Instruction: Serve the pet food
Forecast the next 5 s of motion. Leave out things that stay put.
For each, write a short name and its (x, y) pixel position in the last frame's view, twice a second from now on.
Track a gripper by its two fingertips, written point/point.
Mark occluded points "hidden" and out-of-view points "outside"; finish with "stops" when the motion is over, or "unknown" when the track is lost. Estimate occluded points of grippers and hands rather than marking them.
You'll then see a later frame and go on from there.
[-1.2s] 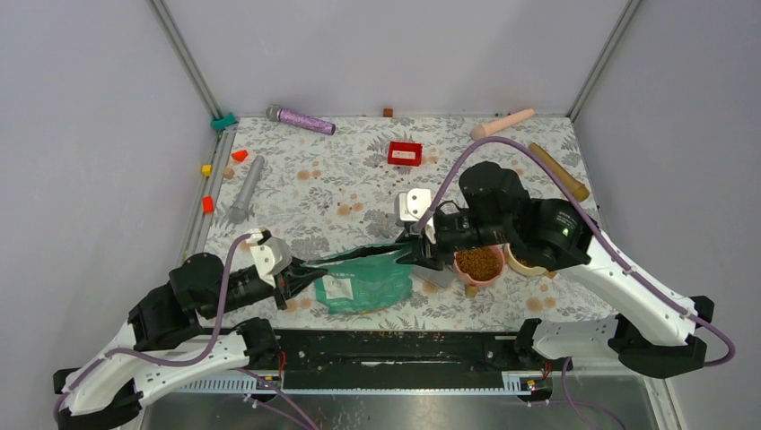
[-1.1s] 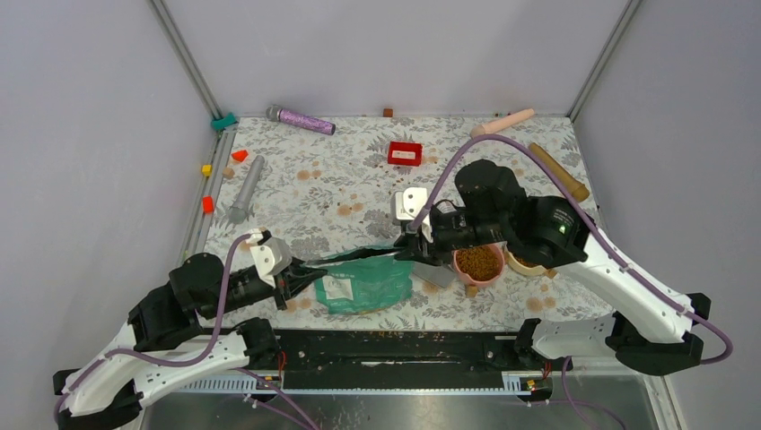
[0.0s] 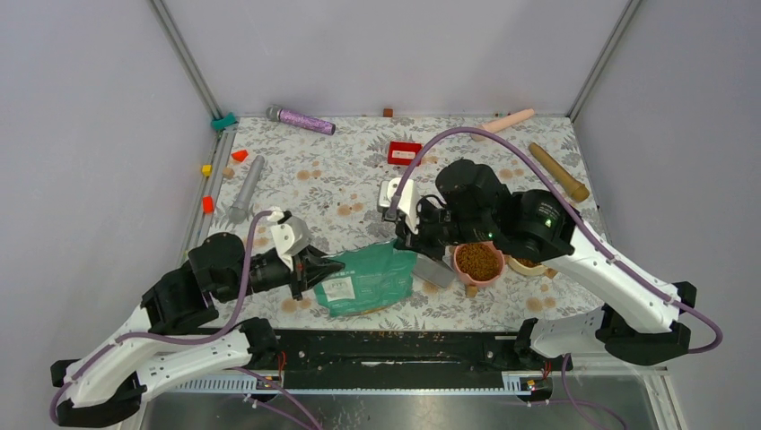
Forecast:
robot's left gripper: (344, 263)/(344, 263) (339, 255)/(340, 255) (332, 261)/(332, 262) stops
robot's right gripper: (398, 243)/(398, 243) (396, 238)/(396, 238) (383, 245)/(385, 229) (364, 245)/(364, 245) (344, 258)/(344, 243) (329, 265)/(329, 253) (319, 261)/(319, 260) (350, 259)/(350, 259) (372, 248)/(372, 248) (385, 244)/(385, 242) (406, 241)/(406, 240)

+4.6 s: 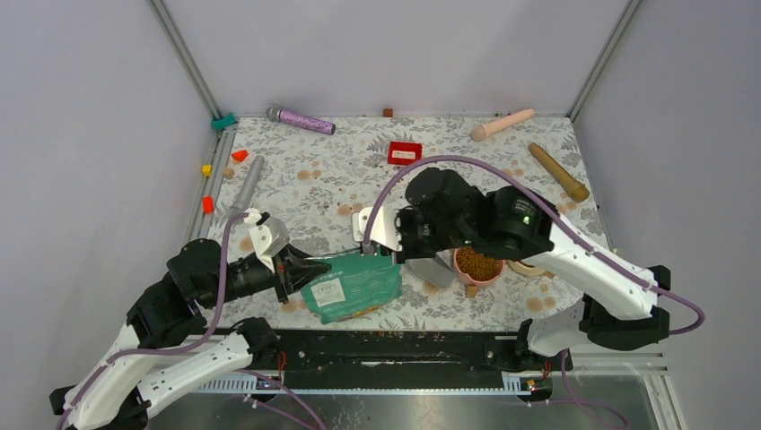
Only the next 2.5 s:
robot's left gripper: (333, 264)/(333, 265) (332, 265)/(333, 266) (328, 252)/(340, 280) (303, 238)/(317, 283) (251, 180)/(295, 173) (229, 221)/(264, 199)
robot's right gripper: (392, 243)/(392, 237) (407, 246)/(406, 234) (419, 266)/(415, 217) (425, 258)/(432, 207) (453, 169)/(494, 153) (510, 206)/(549, 216)

